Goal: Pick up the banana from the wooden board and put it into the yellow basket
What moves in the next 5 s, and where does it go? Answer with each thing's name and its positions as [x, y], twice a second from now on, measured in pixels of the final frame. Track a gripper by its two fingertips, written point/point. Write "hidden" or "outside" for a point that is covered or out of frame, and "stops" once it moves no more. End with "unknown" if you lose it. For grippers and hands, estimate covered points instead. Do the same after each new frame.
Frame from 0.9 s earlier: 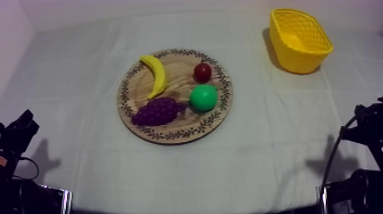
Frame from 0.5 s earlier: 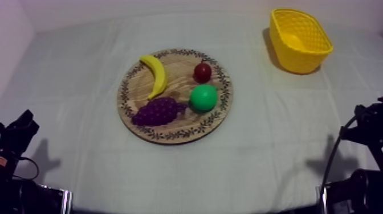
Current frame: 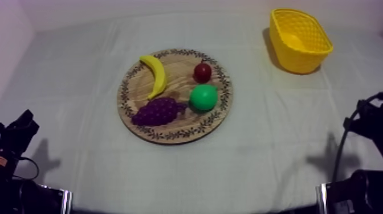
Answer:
yellow banana: [157, 75] [157, 75] [157, 75] [157, 75] [157, 75] [157, 75] [157, 75] [156, 72] [189, 32] [273, 3] [313, 8]
robot's right gripper: [360, 104]/[361, 104] [337, 23]/[338, 23] outside [169, 39]/[170, 39] [158, 53]/[168, 52] [148, 56]/[174, 50] [147, 68]/[169, 59] [152, 78]/[164, 72] [171, 38]/[185, 33] outside [319, 22]/[331, 24]

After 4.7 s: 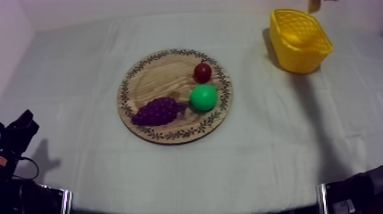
yellow banana: [314, 1] [312, 13] [310, 25] [308, 34] [306, 41] [304, 47] stops
robot's right gripper: outside [320, 26]/[331, 28] [309, 27]/[320, 27] [298, 32]/[309, 32] [299, 30]/[309, 31] [326, 32]/[326, 32] [356, 70]/[357, 70] [353, 110]/[354, 110] [353, 111]/[353, 111] [351, 106]/[351, 106] [351, 106]/[351, 106]

